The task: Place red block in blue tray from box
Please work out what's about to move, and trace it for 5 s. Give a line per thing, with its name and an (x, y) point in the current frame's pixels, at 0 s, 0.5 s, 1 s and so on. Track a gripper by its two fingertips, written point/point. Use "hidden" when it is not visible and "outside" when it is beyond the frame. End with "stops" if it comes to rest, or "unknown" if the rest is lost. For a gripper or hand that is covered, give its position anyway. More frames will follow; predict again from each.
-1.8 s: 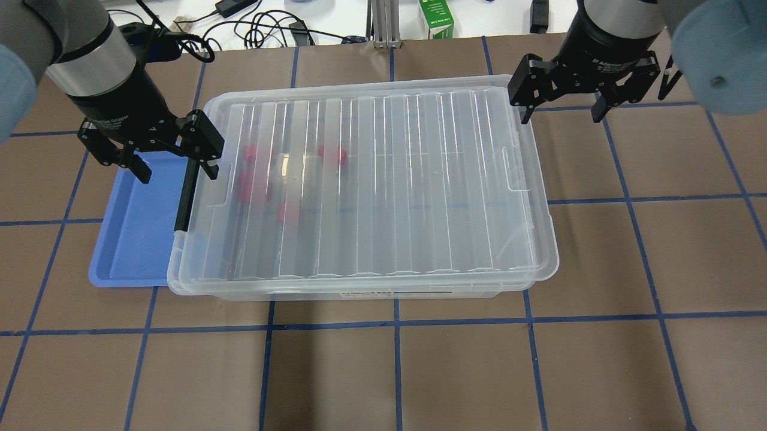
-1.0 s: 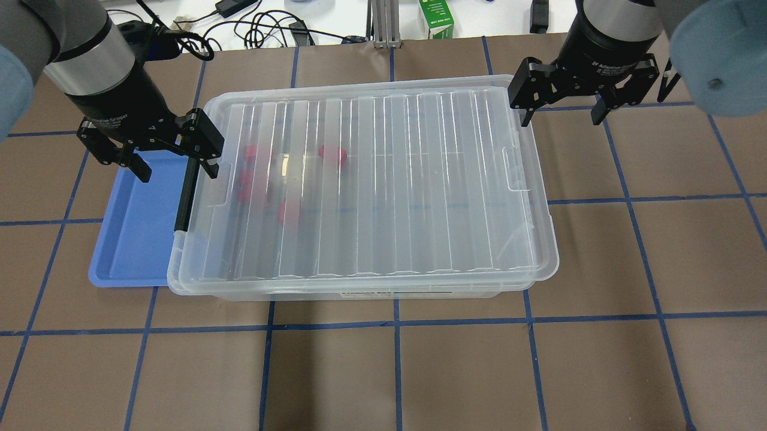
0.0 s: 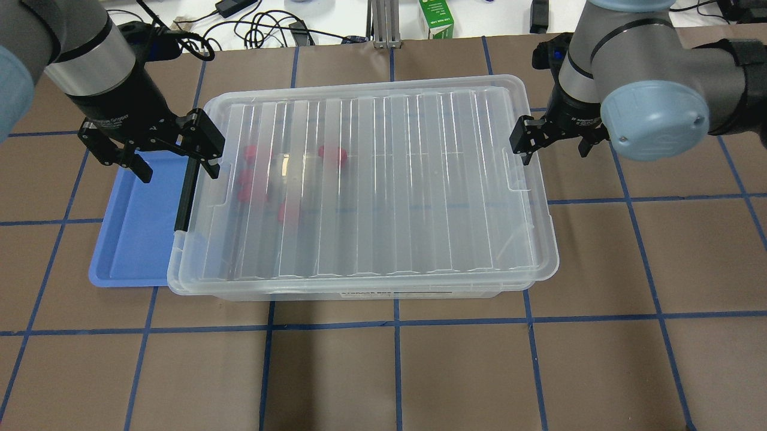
clear plastic box lid: (364, 184) (364, 184) (364, 184) (389, 183) (416, 181) (437, 182) (453, 183) (470, 183) (484, 183) (497, 184) (504, 185)
robot's left gripper: (153, 177)/(214, 173) (152, 177)/(214, 173) (150, 177)/(212, 173) (149, 177)/(211, 174) (149, 178)/(211, 174) (148, 177)/(209, 173) (145, 176)/(207, 172) (147, 177)/(208, 173) (153, 168)/(213, 165) (183, 167)/(227, 165) (216, 182)/(255, 180)
robot's right gripper: (527, 158)/(579, 152) (525, 168)/(576, 161) (526, 170)/(577, 162) (544, 167)/(594, 159) (576, 164)/(626, 155) (593, 166)/(643, 153) (612, 168)/(664, 153) (630, 169)/(682, 152) (644, 170)/(696, 152) (658, 170)/(712, 153) (665, 171)/(720, 153)

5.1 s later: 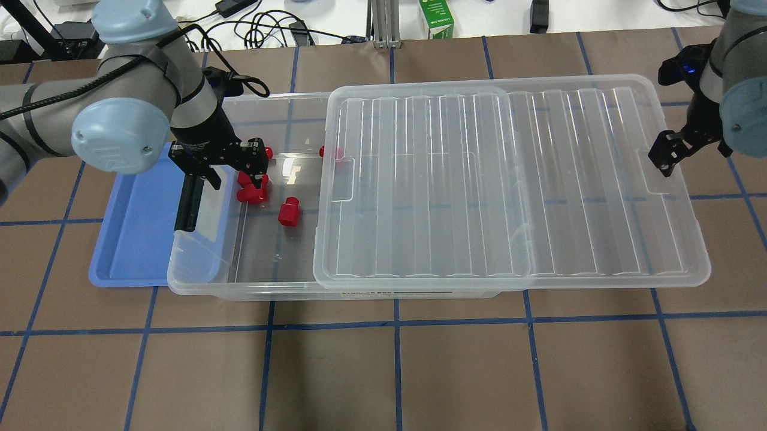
red block: (289, 212) (289, 212) (289, 212) (289, 212) (288, 213) (288, 214) (276, 196) (260, 170) (244, 144) (178, 153) (109, 164)
robot's left gripper: (222, 187)/(259, 185) (243, 197)/(277, 195) (258, 211)/(290, 209) (264, 218)/(295, 216) (273, 221)/(303, 219) (275, 224)/(304, 222) (282, 222)/(296, 221) (273, 191)/(287, 190) (240, 155)/(257, 154) (160, 148)/(179, 146) (102, 175)/(119, 174)
robot's right gripper: (666, 171)/(722, 153) (669, 170)/(724, 152) (669, 151)/(728, 133) (688, 128)/(758, 113) (673, 116)/(749, 107) (592, 112)/(664, 113) (574, 119)/(644, 121) (556, 127)/(625, 126) stops

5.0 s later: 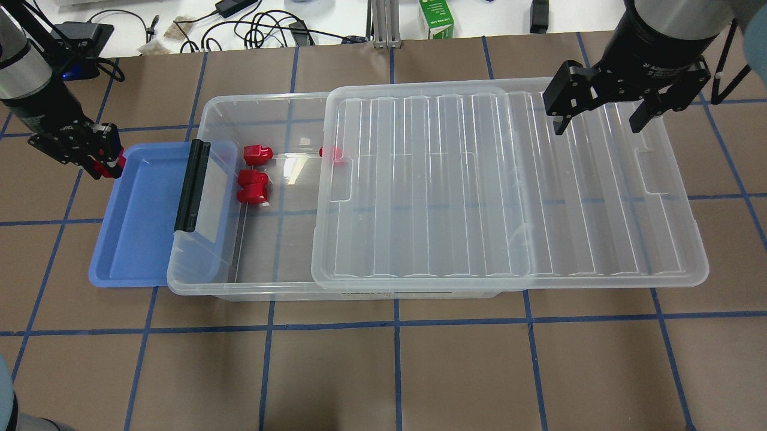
clear plastic box lid: (506, 186) (506, 186) (506, 186) (506, 186) (506, 186) (506, 186) (506, 186) (506, 186) (491, 185) (458, 184) (415, 184)
red block: (109, 164) (136, 190) (148, 204) (157, 207) (161, 209) stops
robot's left gripper: (102, 175)/(119, 174) (131, 202)/(146, 201) (146, 214)/(160, 213) (152, 217)/(166, 216) (155, 220)/(170, 219) (133, 207)/(173, 204) (111, 158)/(157, 156) (128, 132)/(184, 131) (142, 139)/(203, 138) (145, 160)/(206, 159) (147, 171)/(208, 171)
robot's right gripper: (559, 128)/(629, 127) (559, 129)/(629, 127) (560, 129)/(629, 127) (584, 128)/(655, 122) (677, 125)/(748, 110) outside (736, 158)/outside (705, 180)/(760, 177) (670, 176)/(724, 174) (634, 173)/(687, 168) (579, 165)/(631, 159)

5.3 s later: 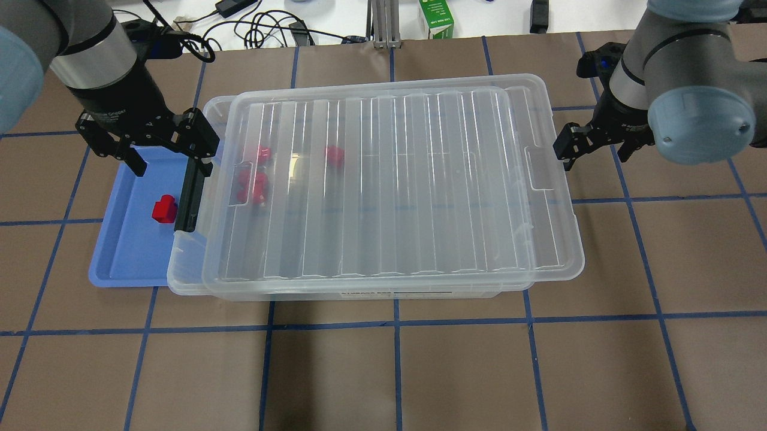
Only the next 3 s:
clear plastic box lid: (389, 186) (371, 186) stops
robot's right gripper: (567, 165)/(618, 157) (548, 164)/(598, 155) (563, 133)/(617, 123) (592, 110)/(659, 100) (555, 119)/(623, 114) (546, 120)/(614, 115) (547, 120)/(614, 115)

